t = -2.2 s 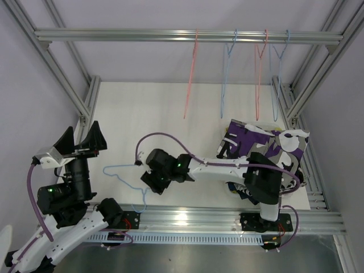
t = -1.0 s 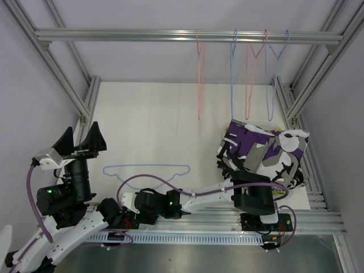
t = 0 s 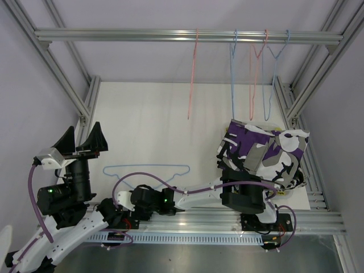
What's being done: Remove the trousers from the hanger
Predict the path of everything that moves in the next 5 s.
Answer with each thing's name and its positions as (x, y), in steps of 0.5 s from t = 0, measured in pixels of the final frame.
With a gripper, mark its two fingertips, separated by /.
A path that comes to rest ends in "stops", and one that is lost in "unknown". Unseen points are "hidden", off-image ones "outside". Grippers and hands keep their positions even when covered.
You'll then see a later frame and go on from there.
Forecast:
blue wire hanger: (146, 179) (146, 177) (146, 176) (160, 177) (173, 179) (176, 178) (178, 177) stops
robot's left gripper: (72, 125)/(97, 121) (73, 125)/(98, 121) (74, 125)/(99, 122) (75, 125)/(100, 122) (78, 124)/(102, 121) (78, 124)/(103, 121) (79, 124)/(104, 121) stops
robot's right gripper: (138, 215)/(139, 203) (139, 216)/(140, 204) (142, 209)/(142, 209) (148, 208)/(148, 206) (147, 208)/(148, 203) (155, 199)/(157, 192) (154, 199)/(157, 187) (148, 198)/(152, 185) (152, 201)/(156, 188) (151, 202)/(153, 192) (151, 198)/(152, 196)

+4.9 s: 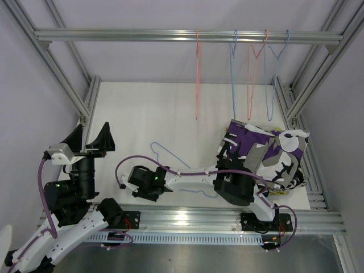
blue wire hanger: (179, 177) (174, 172) (167, 167) (161, 160) (158, 150) (153, 128) (149, 112) (148, 107) (148, 103) (153, 101) (155, 97)
robot's left gripper: (82, 124)/(106, 121) (81, 124)/(106, 122) (81, 124)/(106, 122) (81, 124)/(105, 122) (83, 124)/(107, 122) (92, 121)/(116, 122) (108, 117)/(133, 121) (141, 118)/(162, 128) (153, 125)/(172, 135) (170, 132)/(177, 139) (169, 132)/(183, 146)
robot's right gripper: (151, 199)/(152, 195) (152, 197)/(152, 197) (152, 184)/(152, 184) (144, 144)/(144, 144) (150, 137)/(150, 137) (152, 120)/(152, 120) (154, 90)/(154, 90) (152, 91)/(152, 91) (158, 86)/(158, 86) (159, 93)/(159, 93) (162, 88)/(162, 88)

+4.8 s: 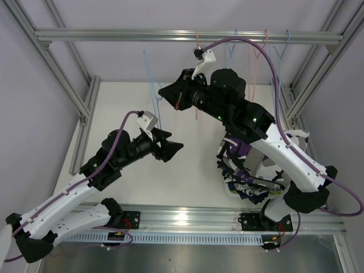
blue wire hanger: (155, 100) (157, 97) (162, 99) (161, 92) (159, 100) (154, 113) (164, 112) (170, 103) (160, 116) (154, 124) (162, 121)
robot's left gripper: (171, 134)/(183, 144) (166, 132)/(179, 150) (171, 133)/(184, 150) (166, 130)/(181, 145) (175, 139)/(177, 140) (175, 142)/(175, 142) (166, 135)/(175, 156) (169, 134)/(180, 153) (172, 135)/(183, 153) (178, 144)/(179, 146) (179, 145)/(179, 145)
robot's right gripper: (160, 91)/(160, 91) (165, 88)/(165, 88) (166, 89)/(166, 89) (166, 88)/(166, 88) (160, 96)/(160, 96) (159, 100)/(159, 100) (168, 98)/(168, 98) (179, 93)/(179, 93) (167, 106)/(167, 106) (157, 117)/(157, 117) (158, 115)/(158, 115)

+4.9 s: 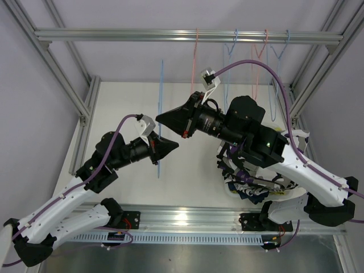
blue wire hanger: (160, 119) (170, 129) (173, 142) (160, 142) (145, 142) (139, 154) (134, 154) (134, 129) (134, 100) (135, 75) (140, 72)
robot's left gripper: (179, 145)/(179, 145) (178, 148)/(178, 148) (176, 148)/(176, 148) (163, 149)/(163, 149) (147, 150)/(147, 150) (143, 162)/(143, 162) (139, 165)/(139, 165) (137, 134)/(137, 134) (141, 106)/(141, 106) (142, 75)/(142, 75) (146, 75)/(146, 75)
robot's right gripper: (157, 116)/(157, 116) (159, 111)/(159, 111) (164, 111)/(174, 106) (172, 113)/(187, 105) (192, 129)/(206, 121) (206, 141)/(220, 134) (206, 157)/(220, 148) (198, 174)/(211, 164) (193, 182)/(205, 168) (196, 182)/(209, 168) (196, 183)/(209, 168)

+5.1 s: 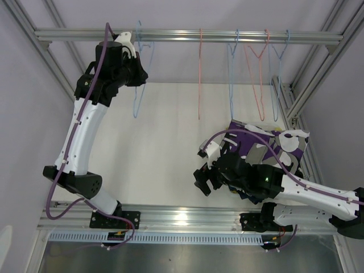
blue wire hanger: (142, 71) (145, 72) (147, 72) (146, 72) (145, 72) (146, 72) (146, 72) (147, 72) (149, 72) (161, 72) (182, 73)
robot's left gripper: (147, 75)/(147, 75) (149, 77)/(149, 77) (153, 82)/(153, 82) (152, 87)/(152, 87) (150, 86)/(150, 86) (148, 89)/(150, 89) (140, 107)/(151, 106) (143, 112)/(151, 113) (149, 113)/(150, 113) (154, 113)/(154, 113) (176, 113)/(176, 113)
robot's right gripper: (195, 183)/(209, 169) (195, 183)/(209, 168) (195, 183)/(208, 169) (195, 183)/(208, 169) (195, 183)/(208, 168) (195, 183)/(208, 169) (194, 184)/(208, 170) (197, 186)/(212, 173) (201, 188)/(215, 176) (202, 190)/(216, 177) (205, 190)/(219, 178)

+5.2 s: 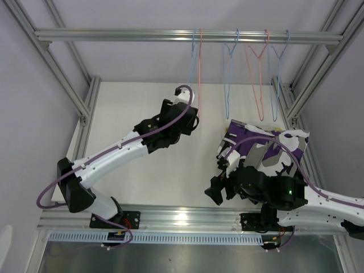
blue wire hanger: (228, 74) (234, 74) (233, 74) (230, 74) (233, 74) (233, 74) (232, 74) (233, 74) (229, 74) (227, 74) (221, 74)
pink wire hanger: (258, 75) (258, 75) (258, 75) (258, 75) (258, 75) (257, 75) (258, 75) (256, 75) (255, 75) (240, 75) (223, 75)
blue wire hanger: (276, 75) (272, 75) (272, 75) (276, 75) (274, 75) (273, 75) (275, 75) (270, 75) (261, 75) (242, 75) (225, 75)
robot's left gripper: (170, 116)/(187, 121) (171, 125)/(193, 135) (140, 106)/(166, 115) (133, 115)/(157, 120) (131, 113)/(155, 117) stops
robot's right gripper: (205, 191)/(219, 178) (206, 182)/(221, 170) (237, 112)/(264, 110) (276, 90)/(302, 98) (264, 99)/(286, 105) (263, 97)/(284, 105) (268, 107)/(280, 112) (261, 111)/(262, 111) (258, 112)/(258, 112) (240, 112)/(240, 112) (225, 111)/(225, 111)

